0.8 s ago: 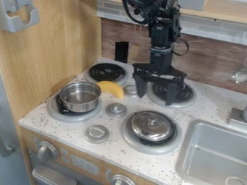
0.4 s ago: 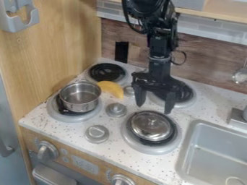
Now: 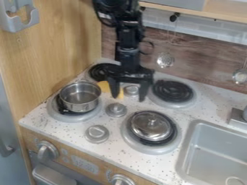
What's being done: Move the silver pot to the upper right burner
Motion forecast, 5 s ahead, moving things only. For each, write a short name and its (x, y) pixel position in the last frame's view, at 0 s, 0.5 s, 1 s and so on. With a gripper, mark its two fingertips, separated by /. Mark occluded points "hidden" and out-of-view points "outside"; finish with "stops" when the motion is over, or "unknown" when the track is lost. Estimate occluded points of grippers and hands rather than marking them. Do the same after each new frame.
silver pot: (80, 97) (80, 97) (80, 97) (80, 97) (83, 96) (104, 95) (134, 92) (153, 91) (164, 92) (173, 86) (177, 86)
black robot gripper: (115, 98)/(141, 102) (102, 90)/(127, 94) (94, 89)/(117, 93) (94, 98)/(114, 103) (98, 100)/(108, 104) (121, 100)/(125, 102) (151, 99)/(156, 102) (170, 100)/(175, 103) (178, 103)/(181, 105) (187, 97)/(190, 99) (189, 100)/(192, 102)

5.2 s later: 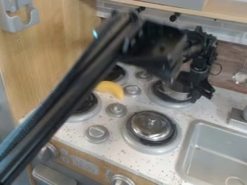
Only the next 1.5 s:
silver pot: (178, 86) (181, 87) (184, 87) (185, 87)
black robot gripper: (189, 101)/(193, 103) (182, 91)/(195, 98) (174, 81)/(198, 93) (147, 93)/(172, 103)

